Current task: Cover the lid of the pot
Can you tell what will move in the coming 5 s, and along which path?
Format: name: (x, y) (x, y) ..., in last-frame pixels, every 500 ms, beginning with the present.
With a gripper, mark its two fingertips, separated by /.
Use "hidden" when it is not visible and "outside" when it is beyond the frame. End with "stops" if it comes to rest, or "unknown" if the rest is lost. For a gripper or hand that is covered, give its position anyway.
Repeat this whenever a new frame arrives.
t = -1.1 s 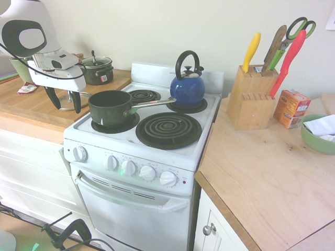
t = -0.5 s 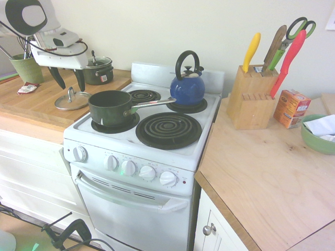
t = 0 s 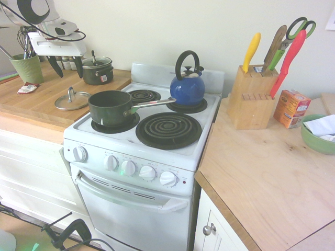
glass pot lid: (73, 100) (73, 100) (73, 100) (73, 100) (74, 100) (74, 98) (75, 95) (80, 75) (93, 76) (104, 93) (111, 91)
gripper: (80, 77)/(63, 76) (80, 90)/(62, 90) (84, 91)/(66, 91) (82, 91)/(64, 91) (79, 92)/(66, 92) (76, 92)/(71, 92) (74, 87)/(74, 87) (79, 67)/(79, 67) (93, 64)/(93, 64) (103, 82)/(103, 82) (112, 84)/(112, 84)

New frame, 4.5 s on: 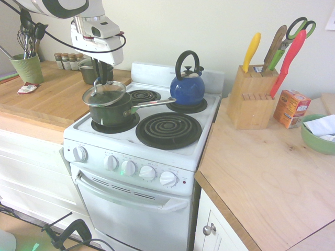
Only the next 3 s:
glass pot lid: (104, 93) (110, 92) (117, 90) (113, 92) (109, 94) (108, 97) (109, 97)
gripper: (102, 82)/(102, 82) (111, 83)/(111, 83) (117, 80)/(117, 80) (113, 79)/(113, 79) (109, 84)/(108, 84) (107, 89)/(107, 89) (108, 91)/(108, 91)

